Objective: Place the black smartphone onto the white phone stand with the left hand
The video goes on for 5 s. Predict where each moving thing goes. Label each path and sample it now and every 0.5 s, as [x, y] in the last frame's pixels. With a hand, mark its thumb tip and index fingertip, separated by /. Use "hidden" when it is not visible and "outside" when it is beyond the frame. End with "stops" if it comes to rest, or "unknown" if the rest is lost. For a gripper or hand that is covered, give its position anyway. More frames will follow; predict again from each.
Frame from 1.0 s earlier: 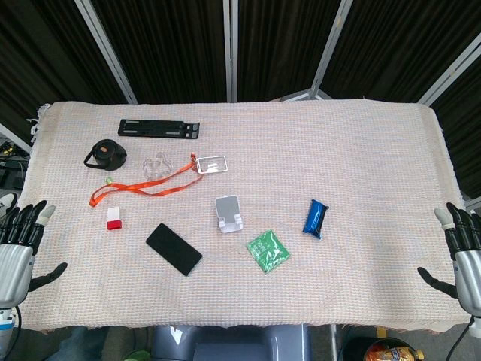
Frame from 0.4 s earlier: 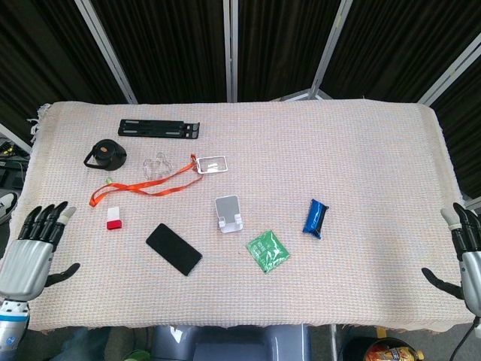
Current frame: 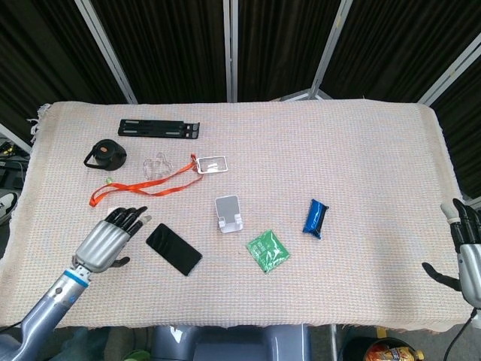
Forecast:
black smartphone: [174, 249] [174, 249] [174, 249] [172, 250] [173, 239] [184, 214] [207, 193] [221, 195] [225, 199] stops
left robot hand: [129, 259]/[150, 217] [156, 262]/[177, 233] [162, 262]/[183, 236] [162, 262]/[182, 238] [159, 252]/[178, 228] [169, 222]/[194, 203] [192, 201]/[220, 186] [205, 200]/[235, 185] [208, 203]/[238, 187] [209, 201]/[242, 183] [190, 188]/[219, 160]
right robot hand: [424, 264]/[443, 205] [427, 263]/[447, 205] [427, 263]/[447, 205] [427, 264]/[447, 205] [428, 265]/[449, 205] [431, 263]/[455, 204] [435, 261]/[461, 201] [441, 259]/[468, 201] stops

